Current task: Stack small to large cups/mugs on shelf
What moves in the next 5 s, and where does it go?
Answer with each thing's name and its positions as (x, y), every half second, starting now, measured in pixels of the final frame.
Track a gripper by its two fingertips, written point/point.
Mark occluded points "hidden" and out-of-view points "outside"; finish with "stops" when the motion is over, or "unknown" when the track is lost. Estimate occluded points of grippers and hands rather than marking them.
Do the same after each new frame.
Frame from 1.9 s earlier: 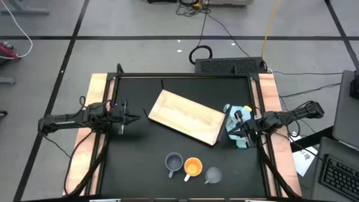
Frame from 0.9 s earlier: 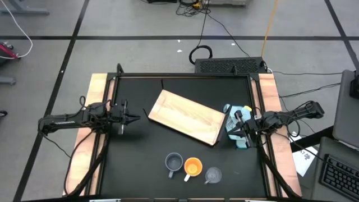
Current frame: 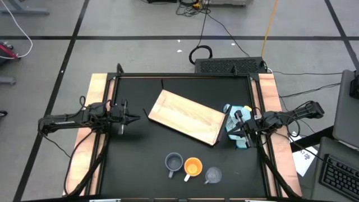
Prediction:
right gripper: (227, 134)/(227, 132) (227, 134)/(227, 132) (227, 134)/(227, 132) (227, 134)/(227, 132) (227, 133)/(227, 132) (228, 133)/(228, 132) (228, 132)/(228, 131) (227, 131)/(227, 129) (218, 132)/(218, 130) (200, 136)/(200, 134) (193, 139)/(192, 137)

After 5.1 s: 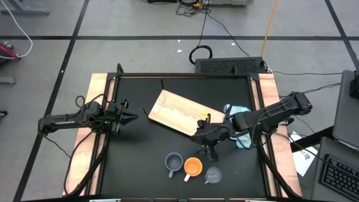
white mug with orange interior: (193, 167) (193, 167) (193, 167) (193, 167) (193, 167) (193, 167) (193, 167) (194, 165) (191, 160) (187, 145) (183, 128)
right gripper: (192, 140)/(191, 137) (195, 154)/(187, 143) (194, 159)/(187, 149) (194, 163)/(188, 153) (194, 163)/(188, 154) (194, 164)/(188, 157) (192, 160)/(189, 157) (191, 157)/(189, 155) (189, 151)/(187, 149) (186, 136)/(184, 134) (184, 120)/(183, 117)

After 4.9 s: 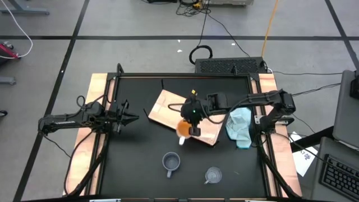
white mug with orange interior: (184, 130) (180, 120) (173, 109) (169, 105) (168, 104) (169, 106) stops
right gripper: (185, 121)/(183, 119) (180, 112)/(179, 110) (173, 102)/(173, 100) (170, 99)/(170, 97) (169, 98)/(168, 96) (170, 100)/(169, 98) (170, 101)/(169, 99) (170, 102)/(169, 99) (169, 104)/(169, 99) (174, 104)/(174, 99) (182, 104)/(182, 99)

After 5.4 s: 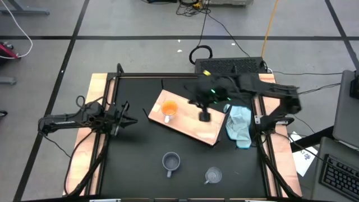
left gripper: (138, 121)/(138, 120) (137, 123)/(137, 121) (135, 124)/(135, 123) (145, 131)/(145, 130) (154, 137)/(155, 136) (162, 146)/(163, 145) (166, 151)/(169, 149) (165, 156)/(171, 153) (165, 157)/(171, 154) stops
right gripper: (189, 103)/(189, 100) (207, 118)/(207, 115) (225, 132)/(224, 130) stops

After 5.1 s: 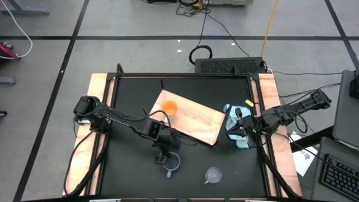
gray mug: (171, 162) (171, 162) (171, 162) (171, 162) (168, 163) (162, 155) (159, 151) (165, 152) (176, 138) (184, 128) (187, 125)
left gripper: (165, 159)/(172, 155) (164, 159)/(171, 156) (165, 160)/(171, 158) (165, 158)/(169, 157) (165, 157)/(167, 156) (161, 147)/(162, 145) (158, 142)/(160, 140) (163, 143)/(165, 140) (176, 129)/(178, 127) (185, 120)/(186, 117) (188, 117)/(189, 115)

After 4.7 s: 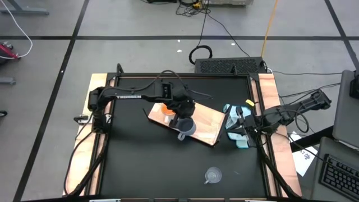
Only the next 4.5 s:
left gripper: (187, 118)/(188, 116) (188, 117)/(190, 114) (187, 117)/(189, 114) (187, 118)/(189, 116) (188, 119)/(191, 115) (188, 119)/(192, 113) (188, 119)/(194, 111) (176, 117)/(179, 109) (150, 121)/(150, 118) (143, 128)/(144, 127)

